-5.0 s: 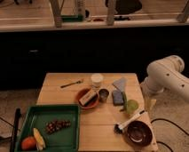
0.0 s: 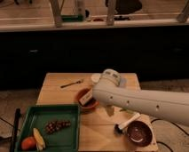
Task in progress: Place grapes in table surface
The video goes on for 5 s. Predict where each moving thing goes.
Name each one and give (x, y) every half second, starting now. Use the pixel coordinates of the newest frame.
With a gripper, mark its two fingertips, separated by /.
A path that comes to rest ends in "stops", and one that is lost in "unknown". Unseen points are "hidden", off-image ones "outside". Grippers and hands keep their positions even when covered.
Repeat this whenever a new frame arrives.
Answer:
robot's right gripper: (109, 113)/(98, 93) (103, 113)/(91, 94) (98, 112)/(85, 94) (93, 112)/(79, 95) (91, 112)/(77, 96) (90, 112)/(75, 96) (88, 112)/(74, 96) (87, 112)/(73, 96) (80, 115)/(67, 99) (72, 120)/(59, 103) (66, 124)/(52, 109)

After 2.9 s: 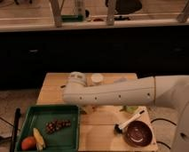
bunch of dark red grapes: (57, 126) (57, 126) (57, 126) (57, 126) (57, 126) (57, 126) (57, 126) (58, 125) (59, 124) (60, 123) (61, 121)
robot's right gripper: (89, 112)/(75, 96) (88, 112)/(74, 96) (82, 114)/(68, 98) (75, 119)/(61, 102) (67, 123)/(53, 108) (64, 129)/(51, 114) (63, 131)/(50, 115) (61, 131)/(50, 116) (58, 128)/(54, 122) (57, 125)/(56, 124) (56, 124)/(56, 123)

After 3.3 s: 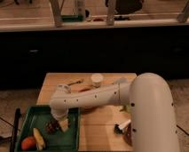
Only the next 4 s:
bunch of dark red grapes: (57, 126) (58, 125) (60, 123) (61, 122) (62, 120) (63, 119) (65, 118) (66, 116) (67, 115)
robot's right gripper: (62, 131)/(50, 115) (60, 130)/(52, 120) (57, 126)/(56, 124) (56, 125)/(56, 124) (55, 122)/(54, 121) (57, 117)/(56, 116) (62, 114)/(61, 113) (66, 113)/(65, 112) (70, 113)/(69, 112)

